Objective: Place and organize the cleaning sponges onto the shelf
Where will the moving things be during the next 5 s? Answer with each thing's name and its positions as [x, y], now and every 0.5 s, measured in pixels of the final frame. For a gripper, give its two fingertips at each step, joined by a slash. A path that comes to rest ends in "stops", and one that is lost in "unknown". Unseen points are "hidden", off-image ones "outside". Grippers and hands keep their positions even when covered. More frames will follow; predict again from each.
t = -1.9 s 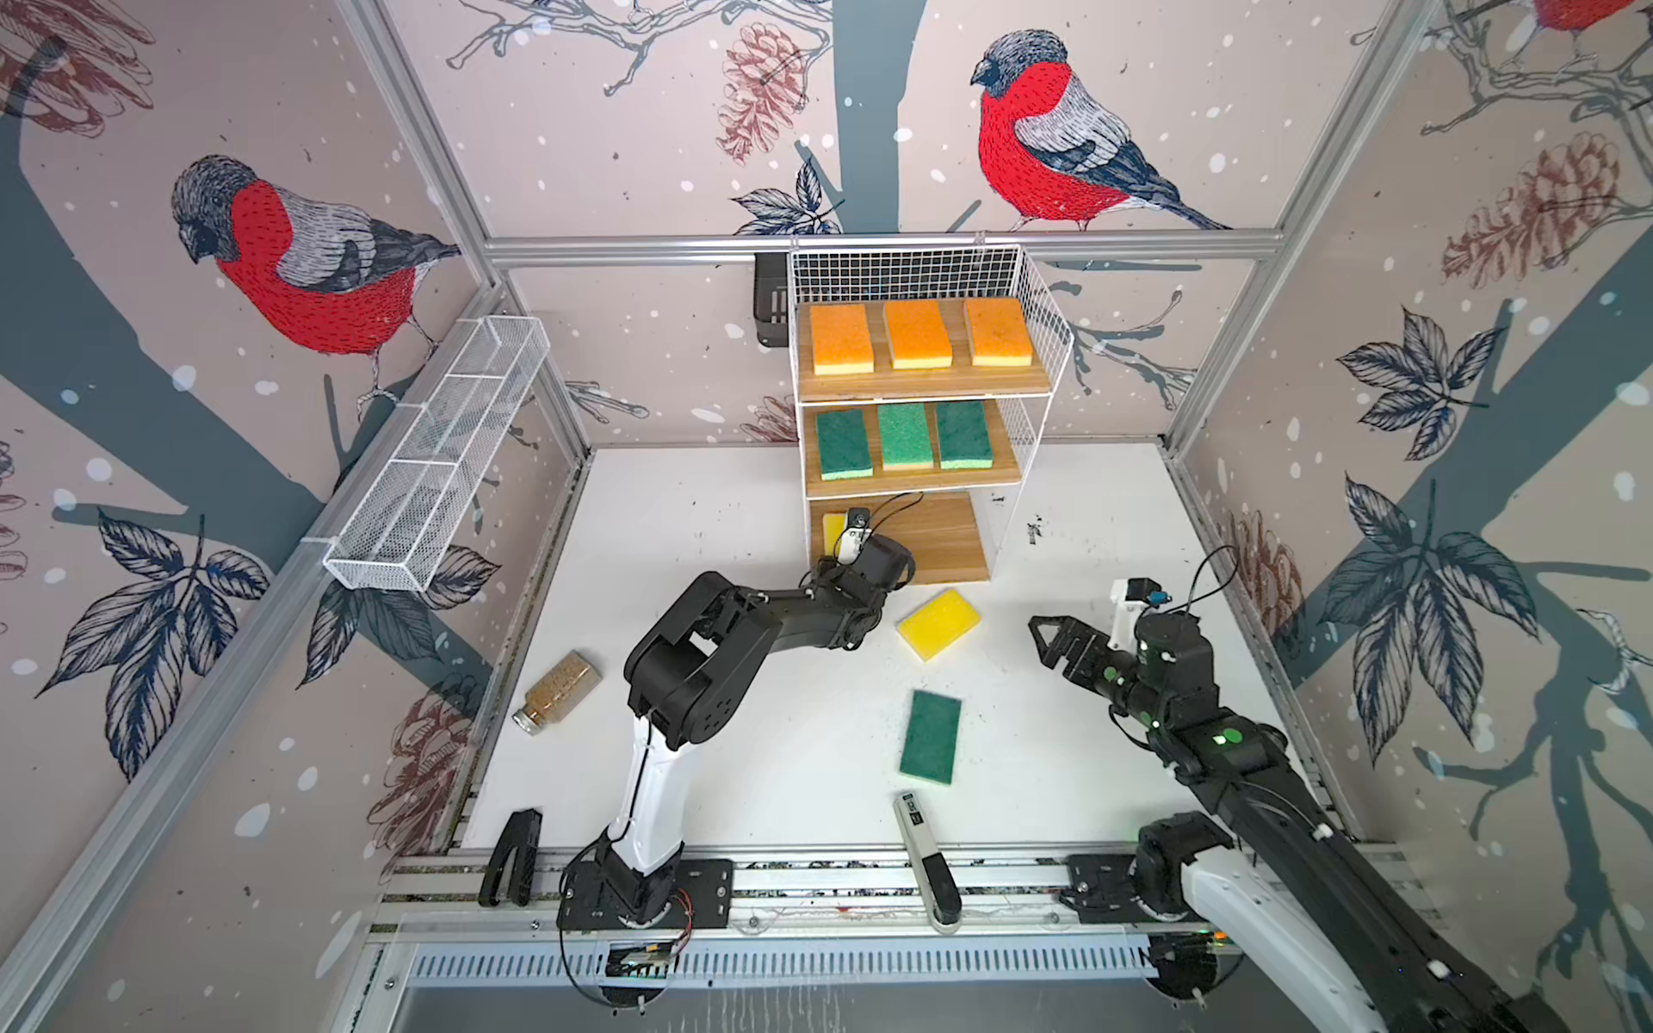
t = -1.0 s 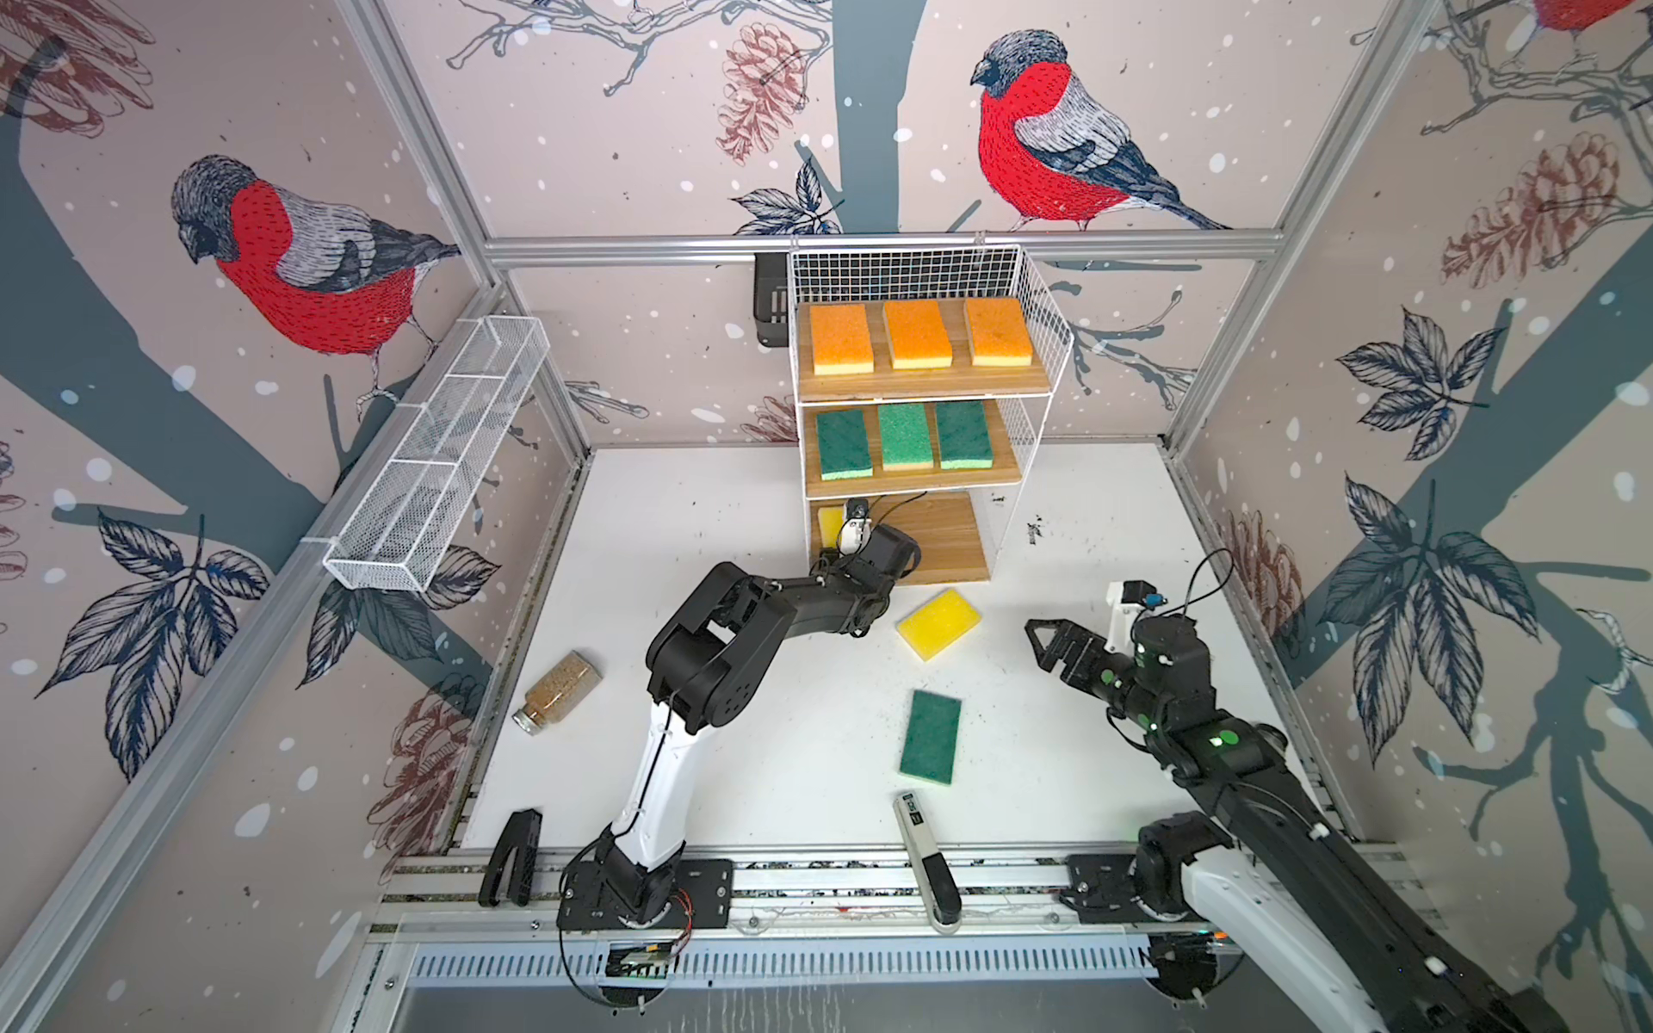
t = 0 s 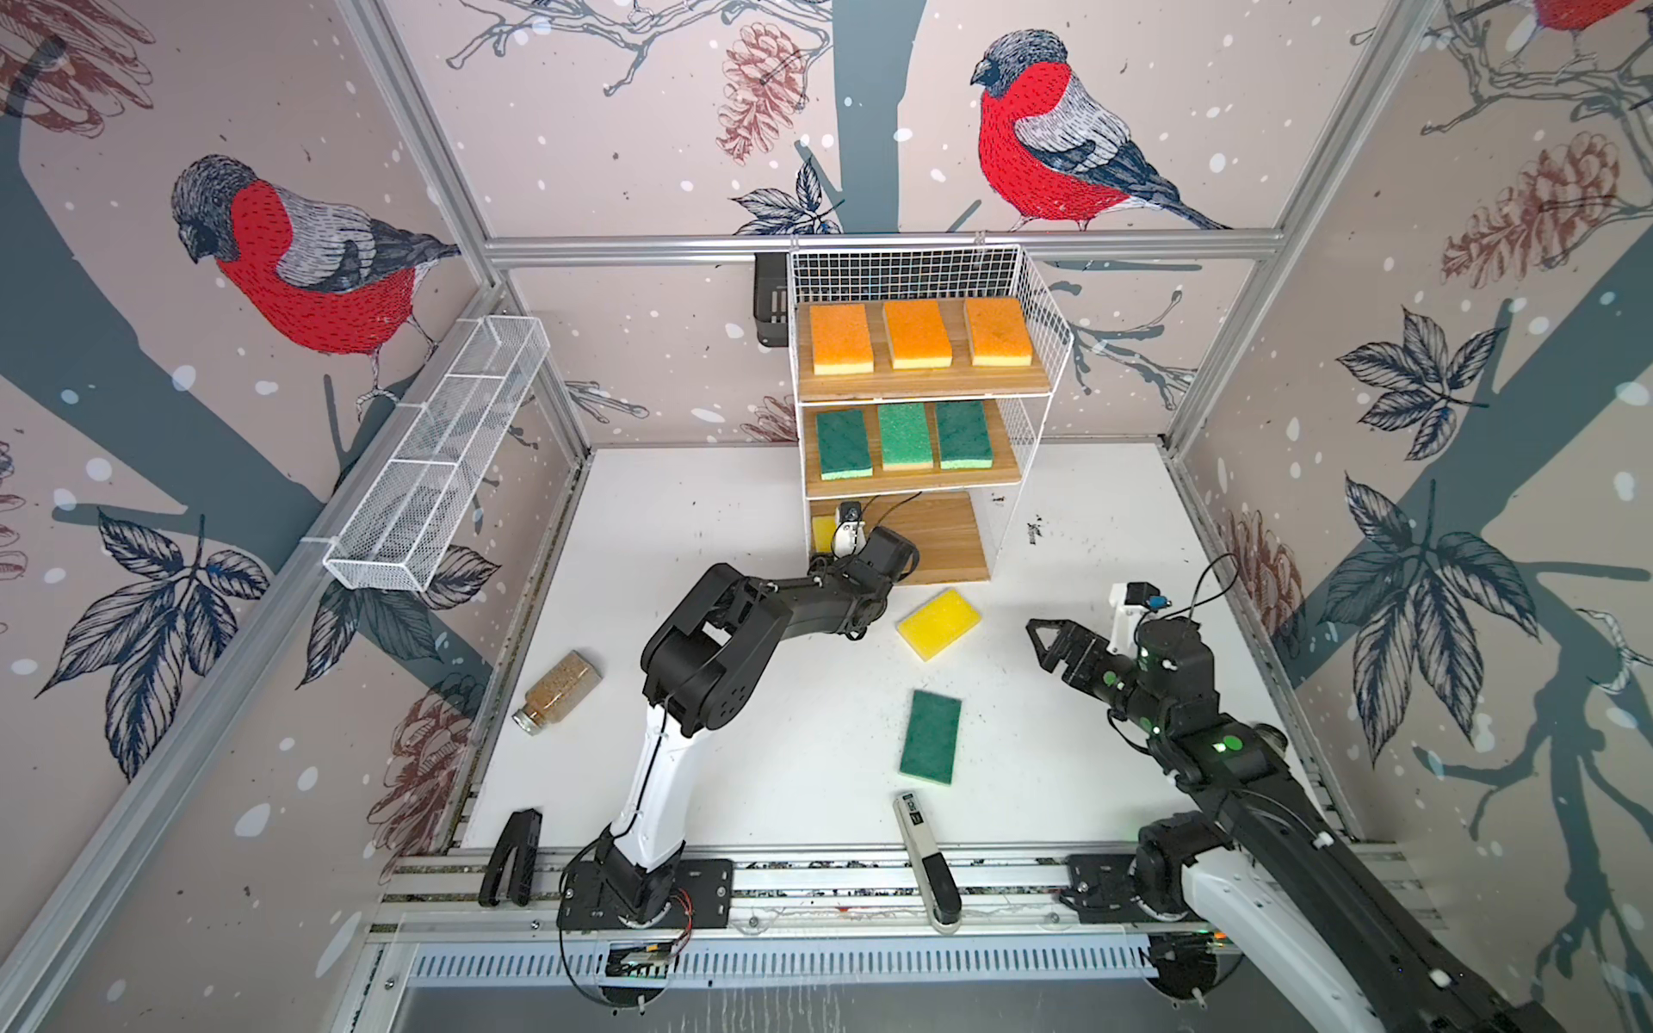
robot's left gripper: [820, 560]/[861, 558] [824, 559]/[863, 556] [826, 562]/[863, 562] [828, 555]/[867, 556] [820, 559]/[864, 558] [825, 562]/[871, 562] [836, 583]/[886, 587] [796, 625]/[849, 626] [759, 643]/[814, 639] [744, 652]/[800, 649] [741, 657]/[797, 652]
robot's right gripper: [1029, 624]/[1072, 645] [1029, 625]/[1072, 646] [1030, 625]/[1073, 646] [1031, 627]/[1074, 648] [1033, 629]/[1075, 650] [1036, 628]/[1079, 649] [1027, 638]/[1070, 658] [970, 688]/[1020, 705] [916, 721]/[973, 739] [895, 746]/[957, 762] [902, 749]/[964, 765]

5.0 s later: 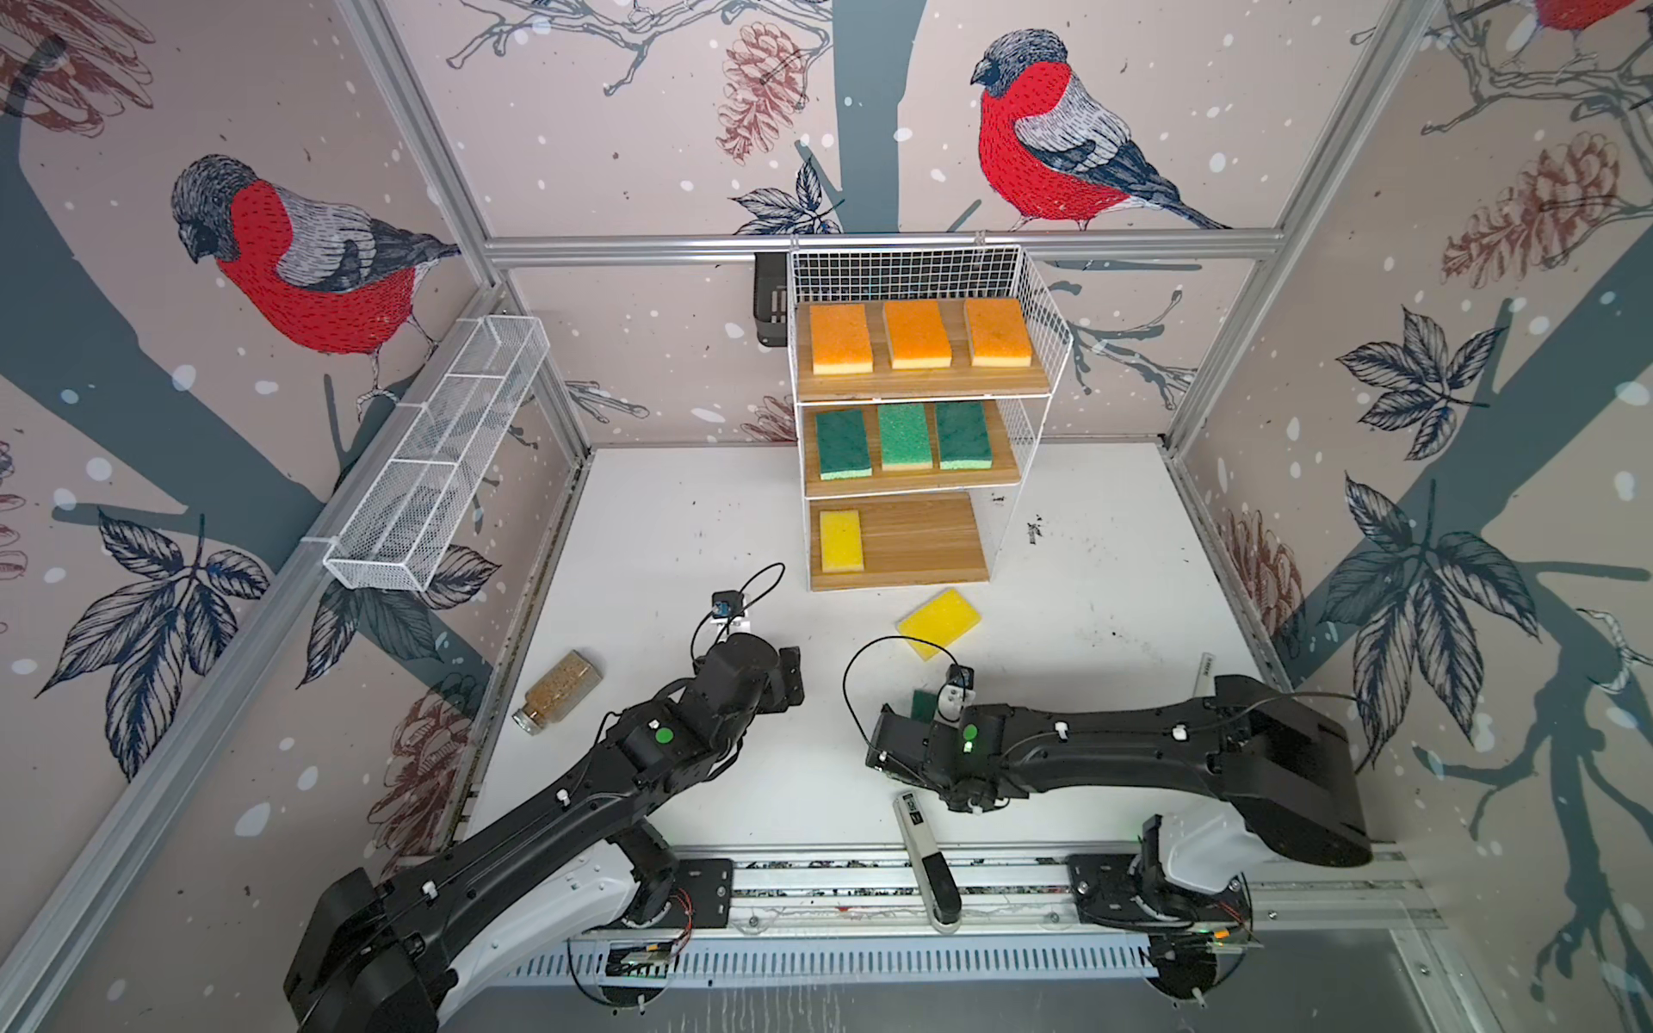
dark green sponge: [930, 736] [930, 736] [930, 733] [932, 729] [932, 726] [934, 724] [932, 692] [930, 621] [909, 568] [899, 547] [897, 542]
robot's right gripper: [902, 749]/[964, 765] [898, 761]/[958, 770] [906, 762]/[960, 768] [918, 758]/[965, 759] [915, 755]/[972, 755] [920, 749]/[970, 749] [915, 725]/[962, 723] [916, 642]/[961, 642] [892, 591]/[934, 587] [882, 570]/[922, 567] [878, 557]/[918, 556]

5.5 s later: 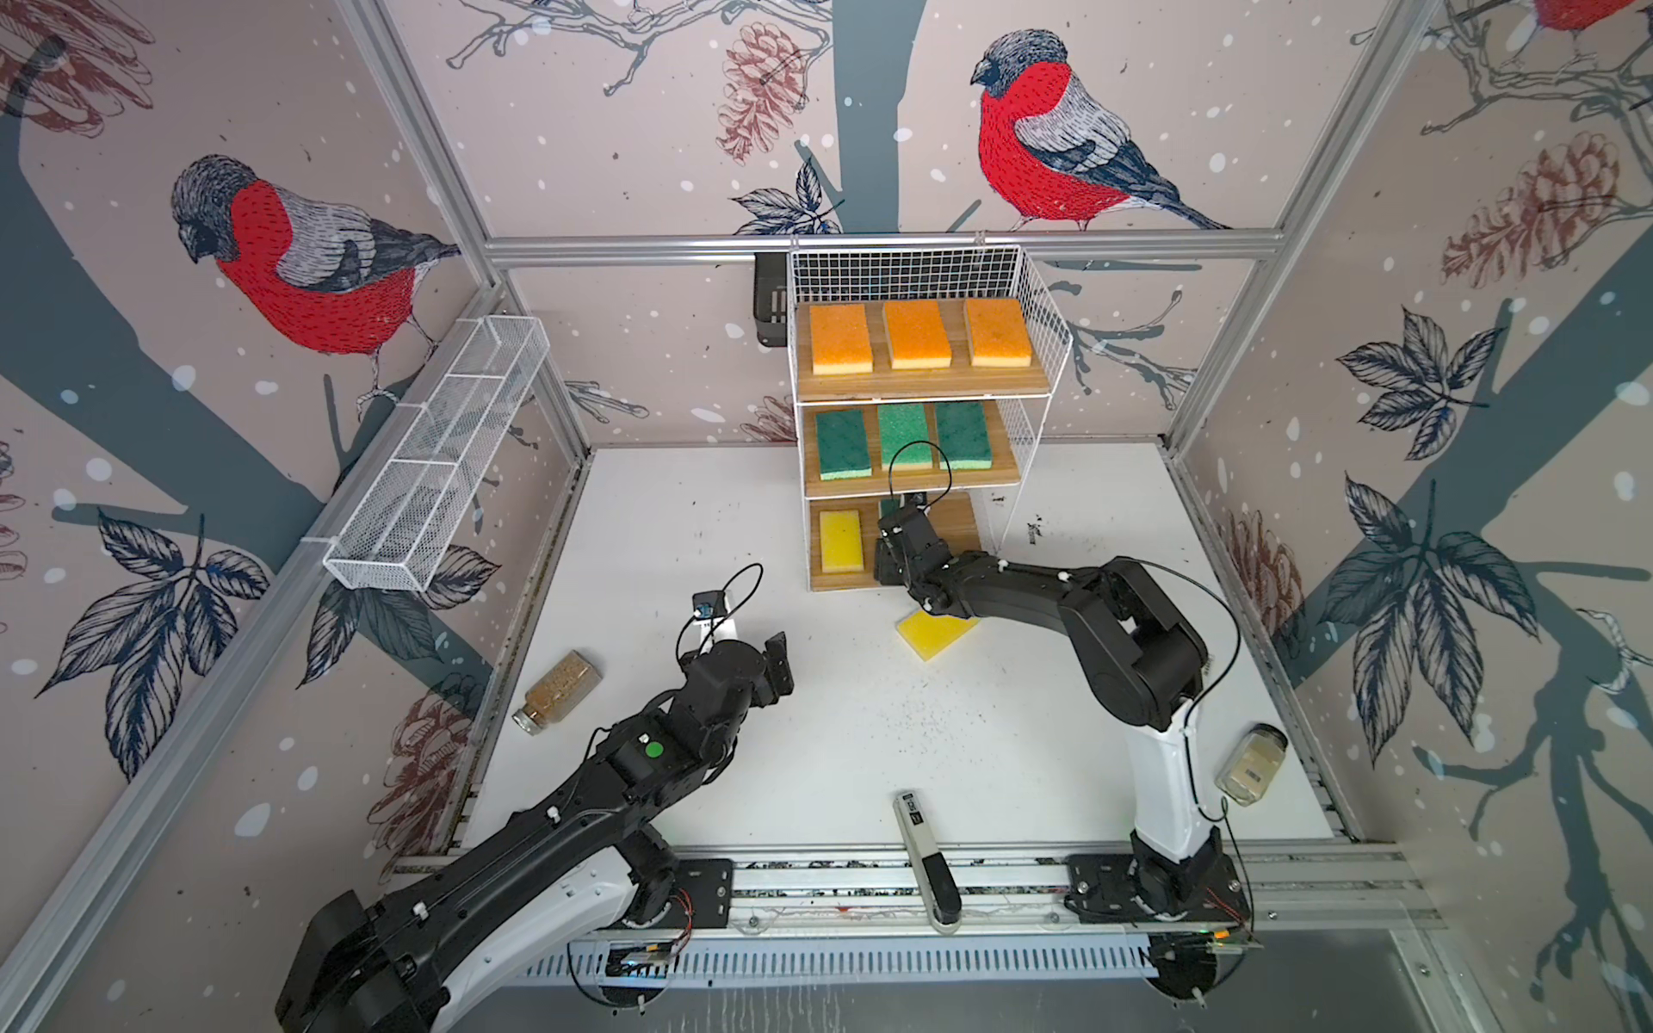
robot's right gripper: [880, 550]/[919, 550] [875, 552]/[914, 551] [872, 551]/[912, 550] [871, 550]/[913, 548] [877, 551]/[917, 551] [874, 549]/[918, 549] [872, 551]/[923, 550] [866, 567]/[918, 568] [880, 623]/[928, 630] stops

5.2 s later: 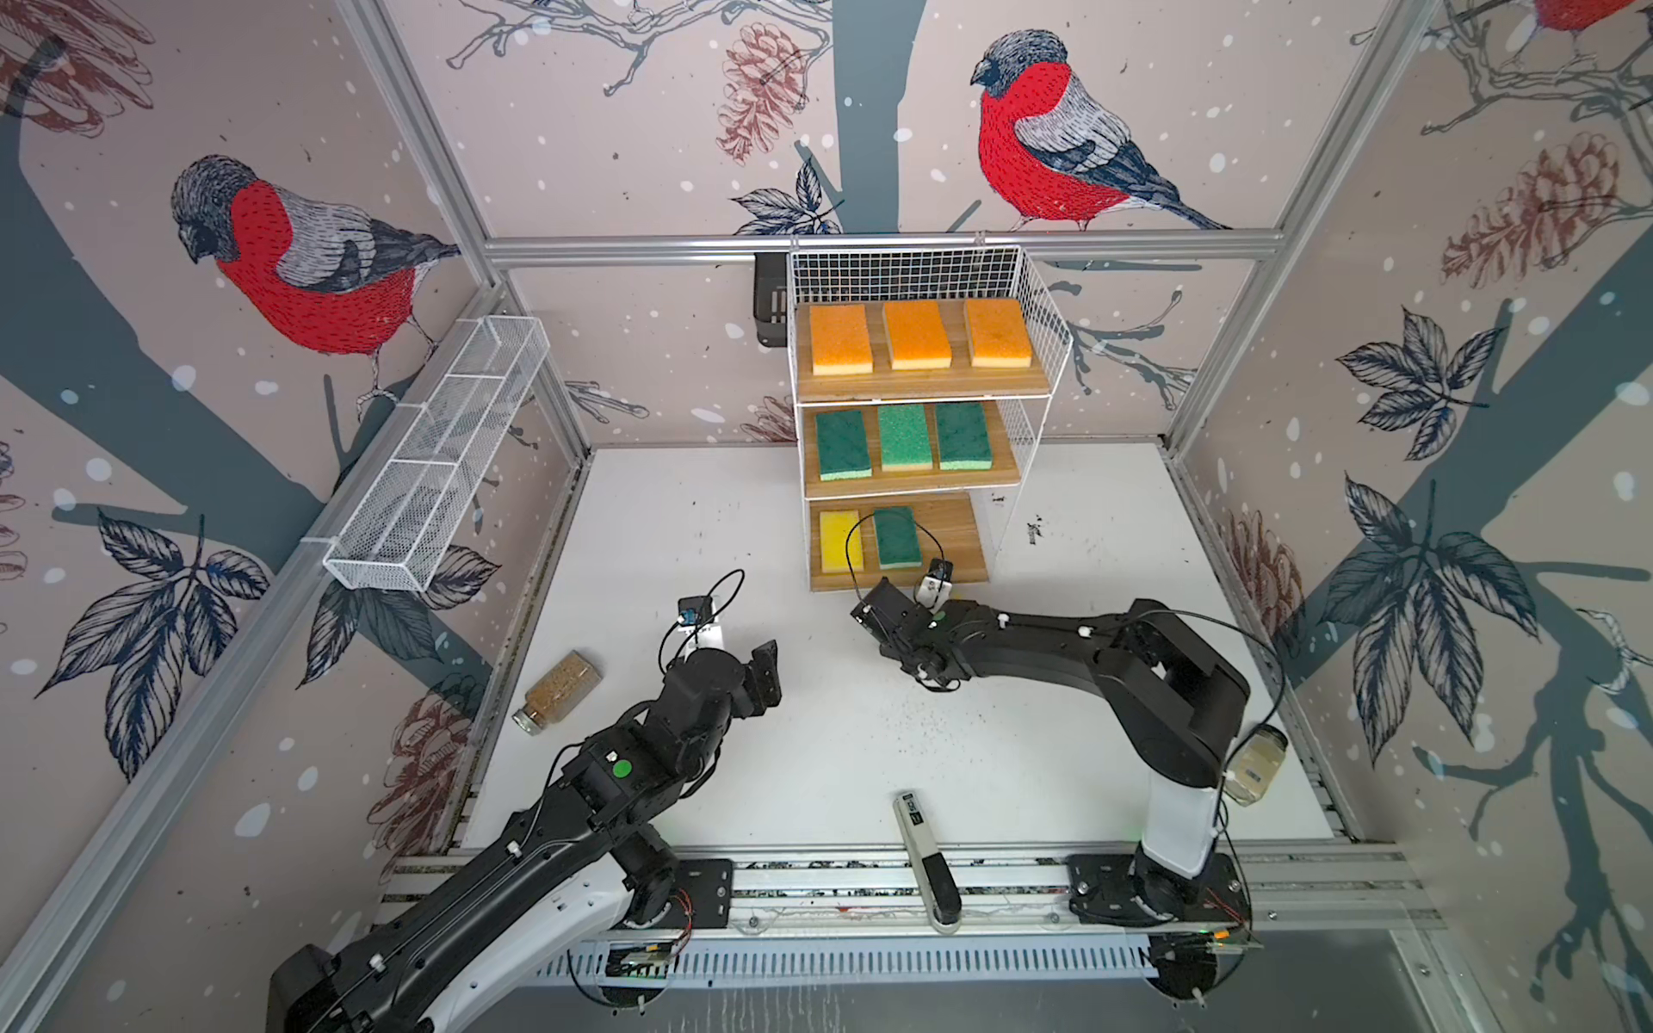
yellow sponge: hidden hidden [953, 635] hidden hidden hidden hidden [974, 656] [977, 656] stops
robot's right gripper: [898, 628]/[937, 639] [944, 657]/[985, 668] [957, 654]/[1001, 666] [907, 639]/[949, 648] [934, 653]/[975, 662] [973, 674]/[1022, 686] [949, 673]/[1016, 693] [960, 675]/[1024, 698] [961, 675]/[1017, 692] [969, 676]/[1013, 688] [975, 682]/[1011, 688]

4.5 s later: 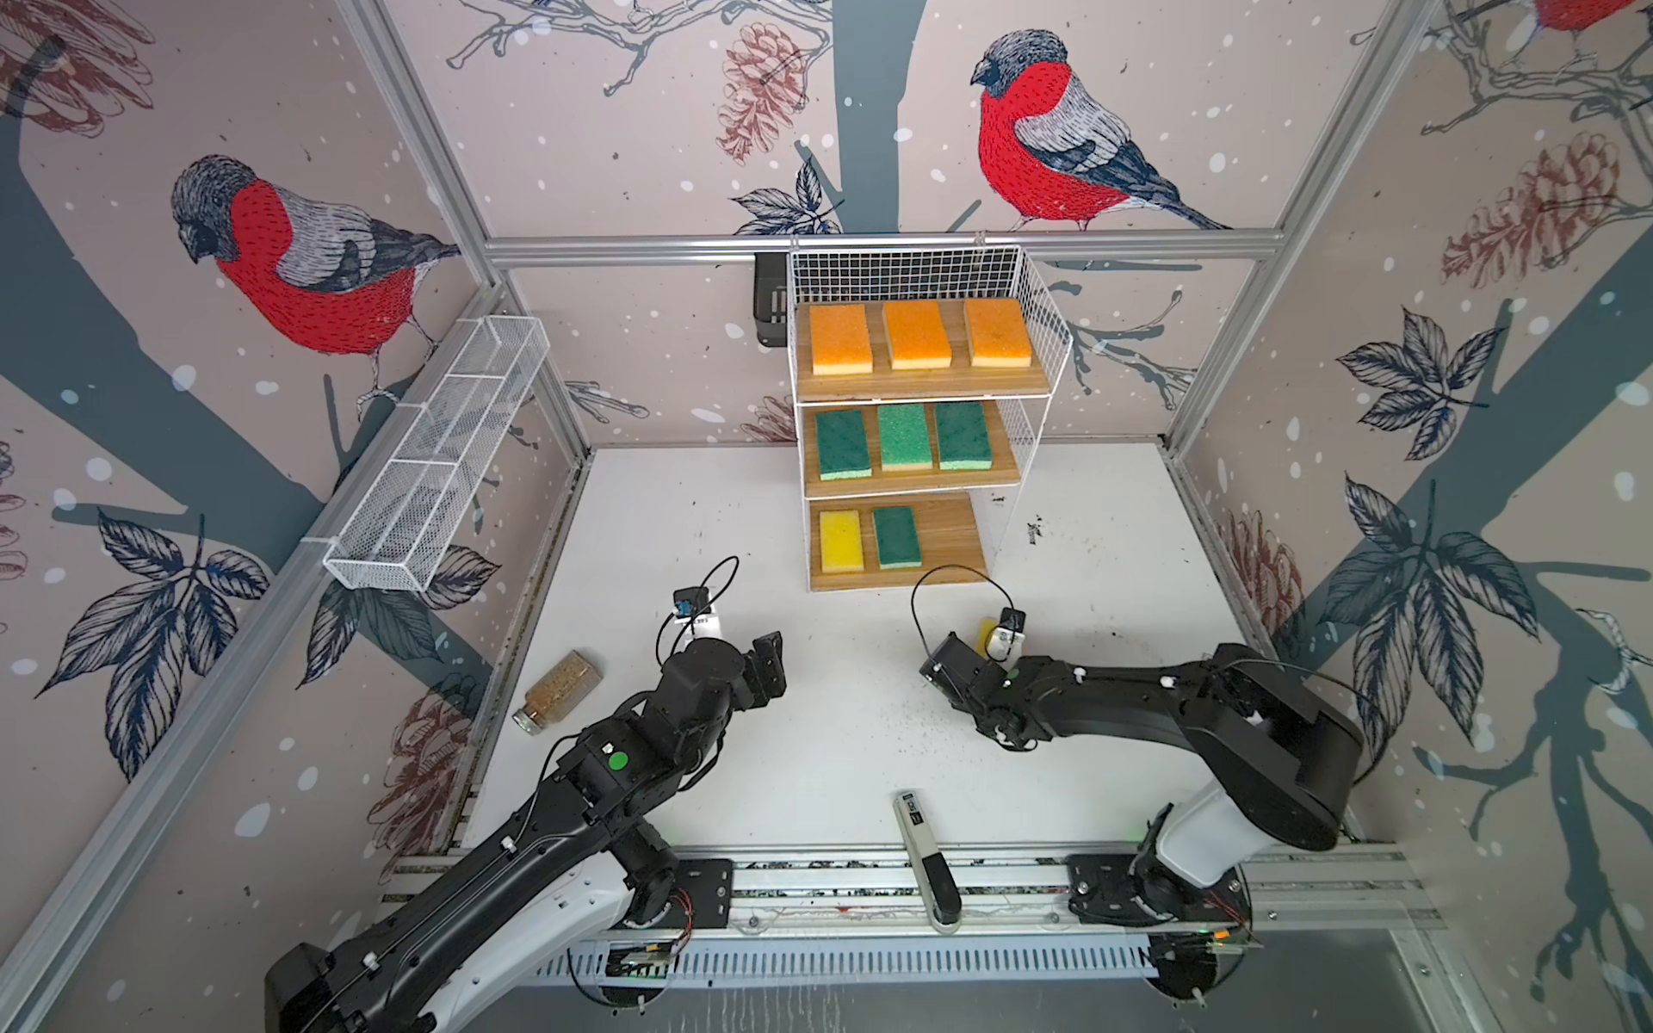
yellow sponge: [982, 656] [989, 656] [978, 626] [966, 596] [953, 571] [950, 553] [949, 544] stops
robot's right gripper: [969, 676]/[1013, 688] [975, 682]/[1011, 688] [975, 656]/[1010, 657] [956, 624]/[990, 620] [946, 601]/[979, 598] [940, 585]/[973, 583] [937, 574]/[970, 573] [933, 570]/[964, 569] [930, 554]/[961, 554] stops

